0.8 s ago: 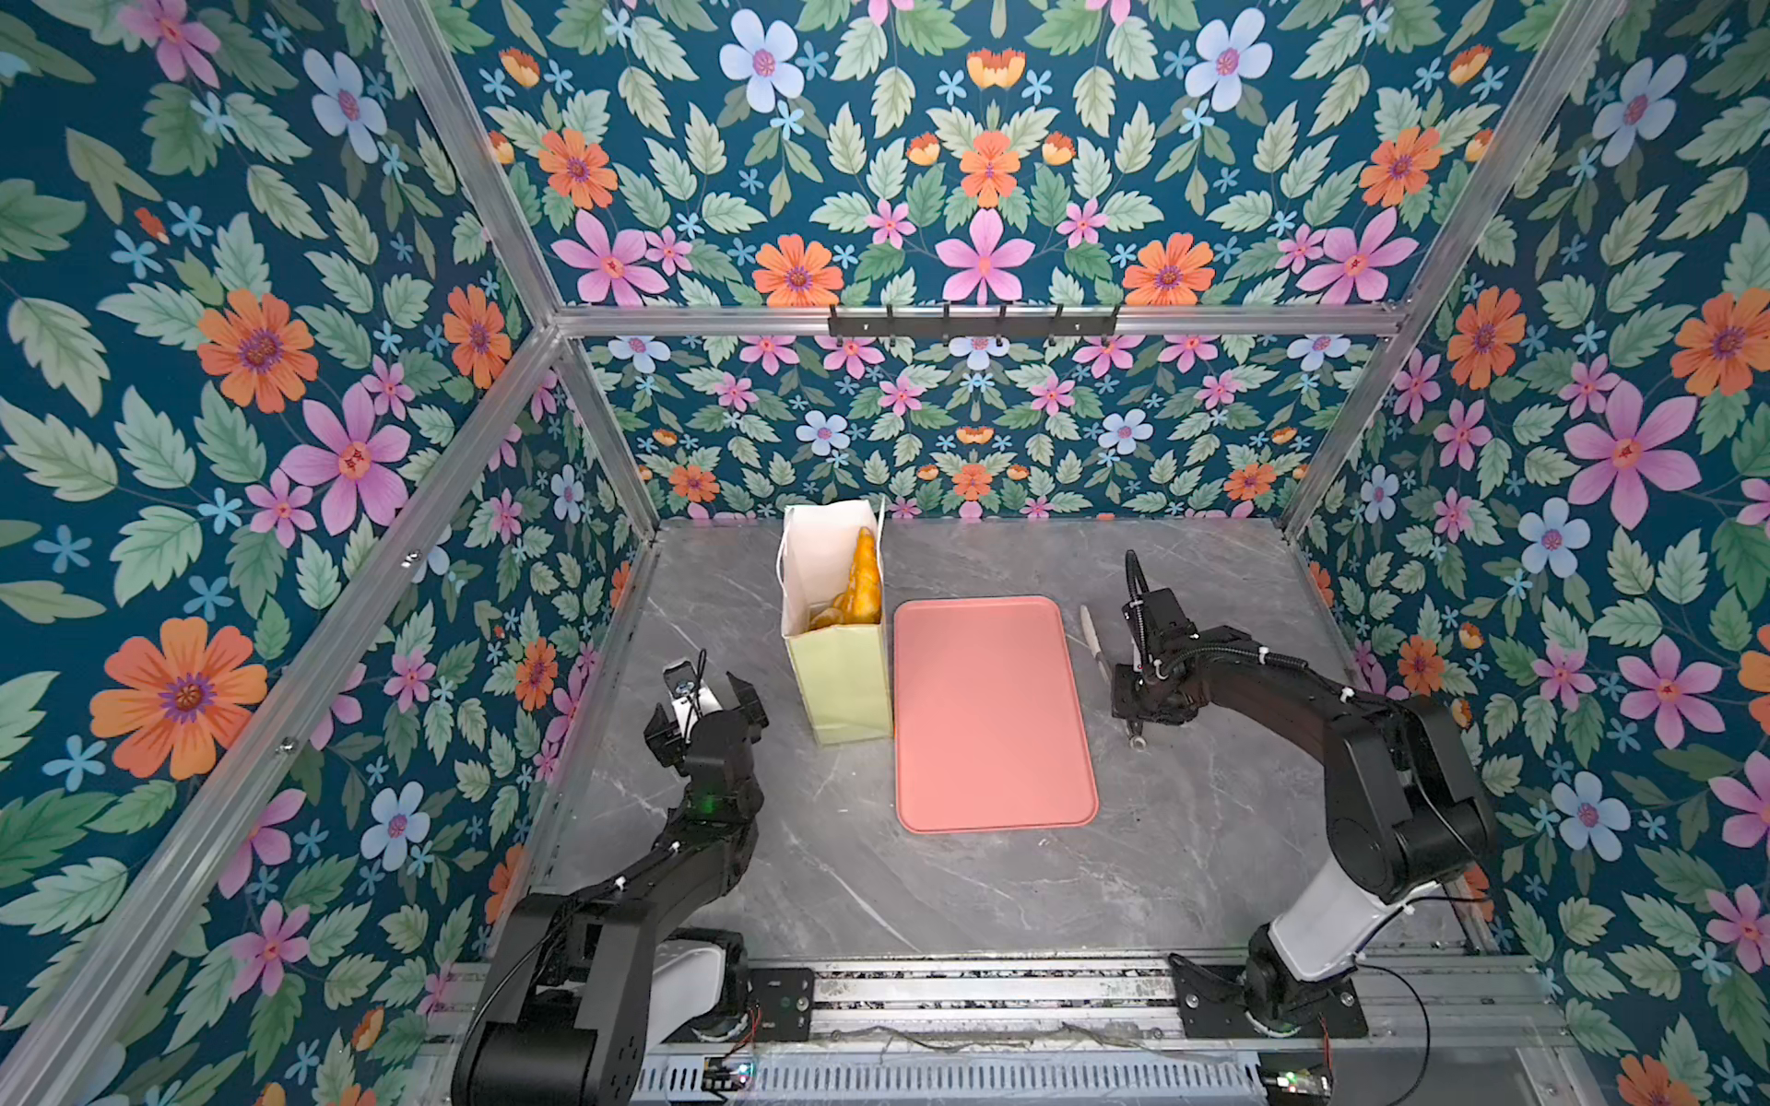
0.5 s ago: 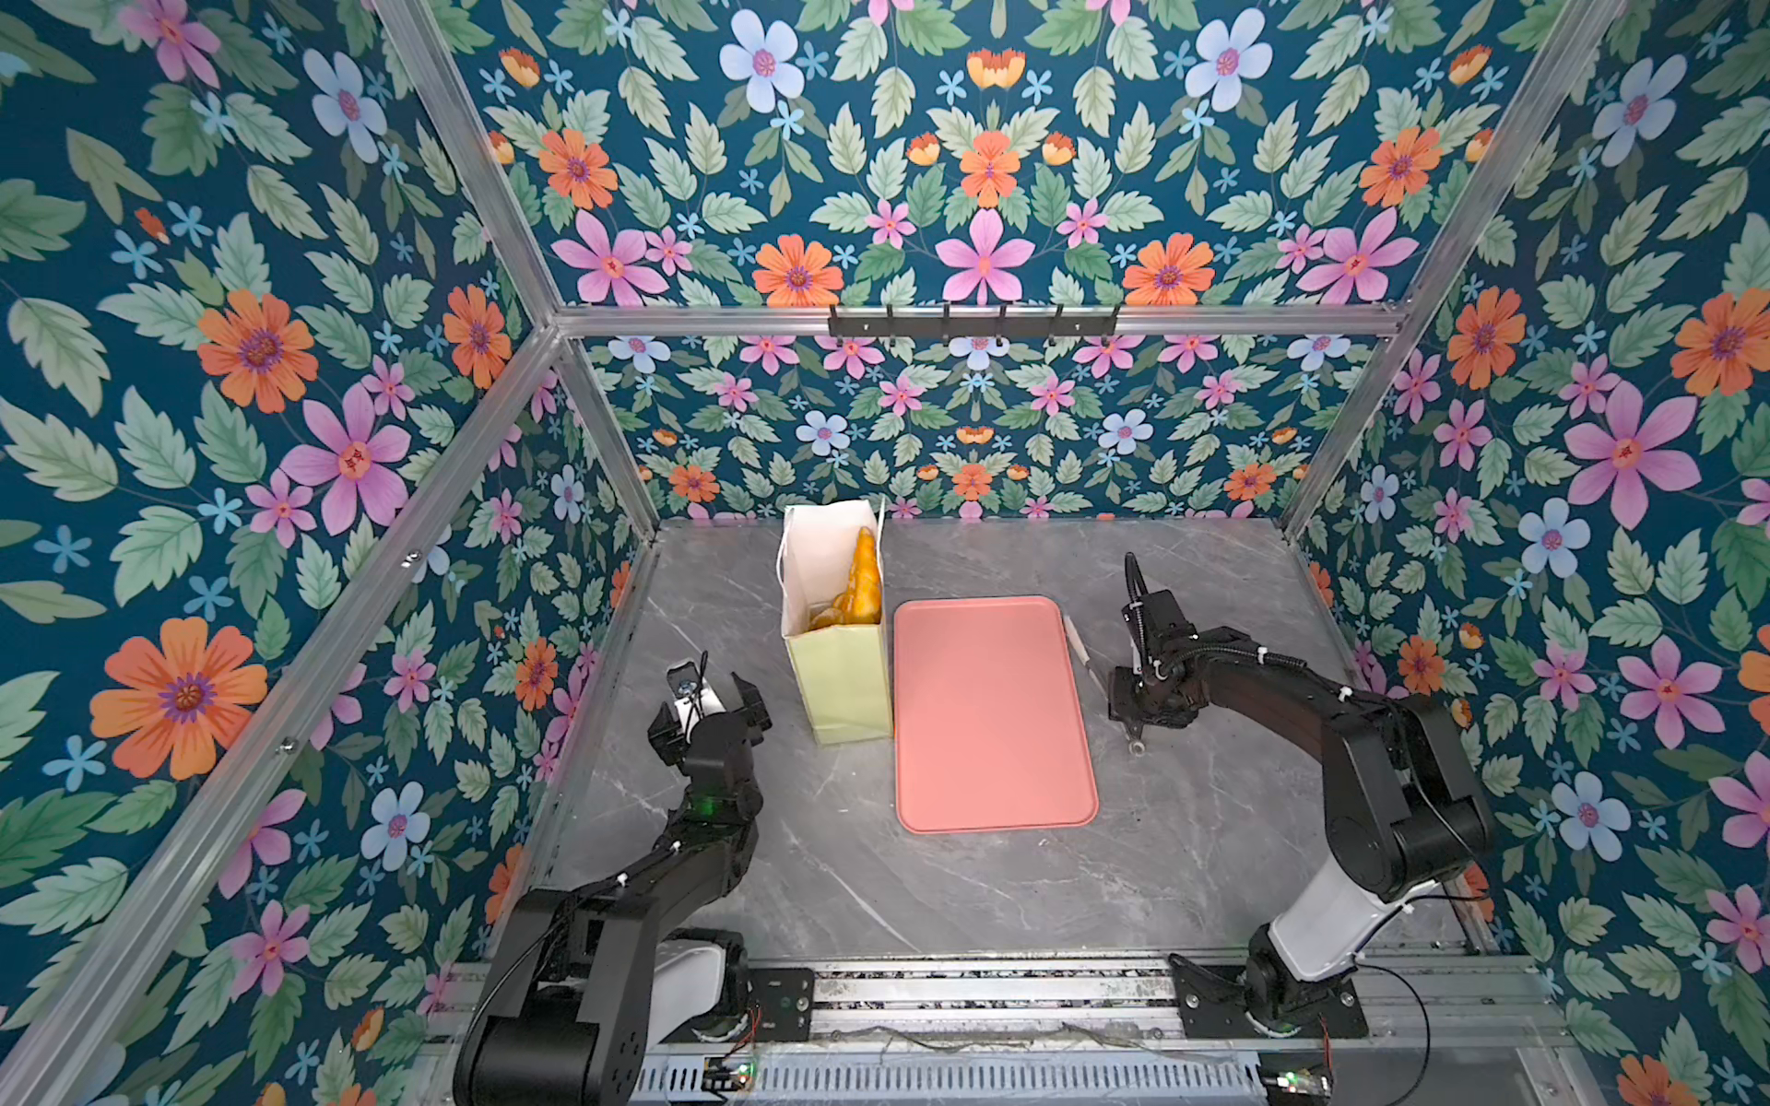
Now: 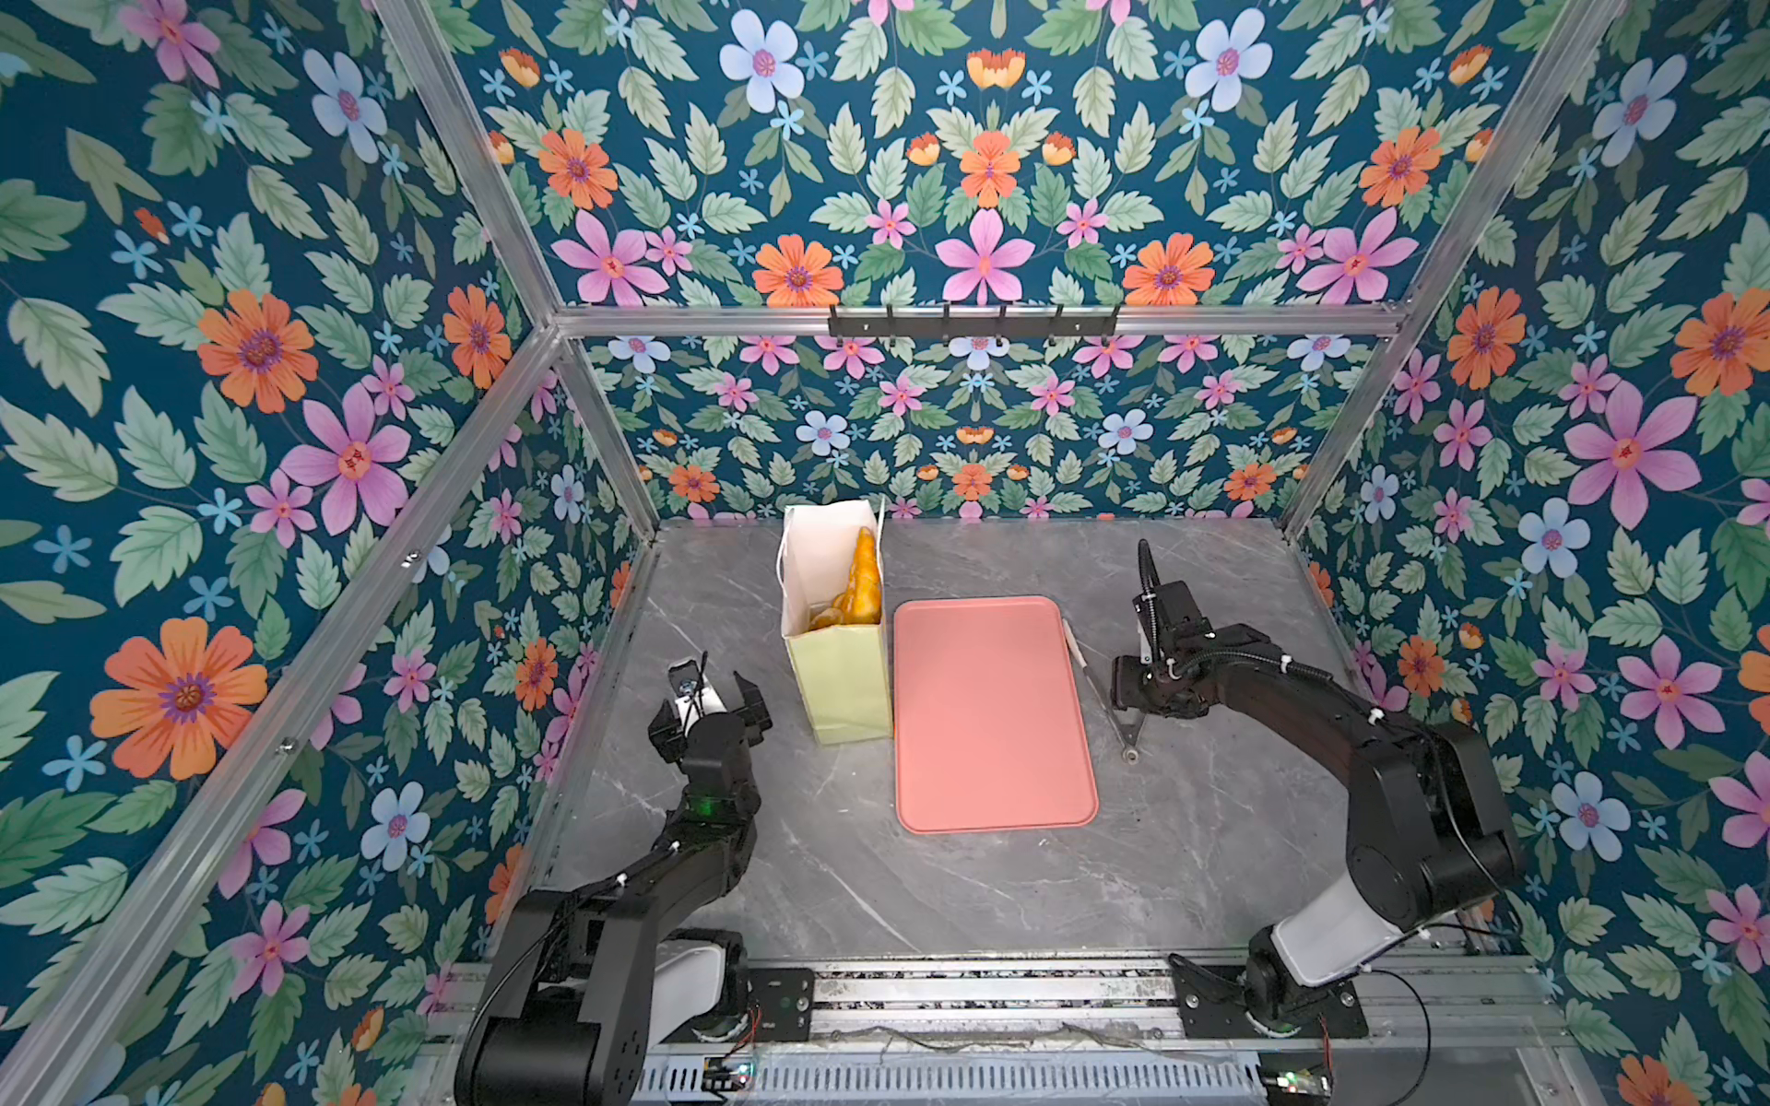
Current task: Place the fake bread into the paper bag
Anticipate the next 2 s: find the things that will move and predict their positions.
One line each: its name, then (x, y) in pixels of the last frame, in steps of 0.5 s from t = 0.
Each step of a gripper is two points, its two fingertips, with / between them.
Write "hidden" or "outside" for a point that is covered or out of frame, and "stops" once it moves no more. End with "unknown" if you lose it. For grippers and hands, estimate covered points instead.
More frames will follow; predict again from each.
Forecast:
left gripper: (667, 700)/(736, 672) (680, 661)/(755, 644) (673, 693)/(750, 671) (670, 695)/(747, 672) (672, 680)/(749, 658)
right gripper: (1117, 694)/(1167, 686) (1159, 650)/(1206, 633) (1210, 664)/(1277, 645) (1206, 691)/(1279, 674) (1195, 677)/(1269, 669)

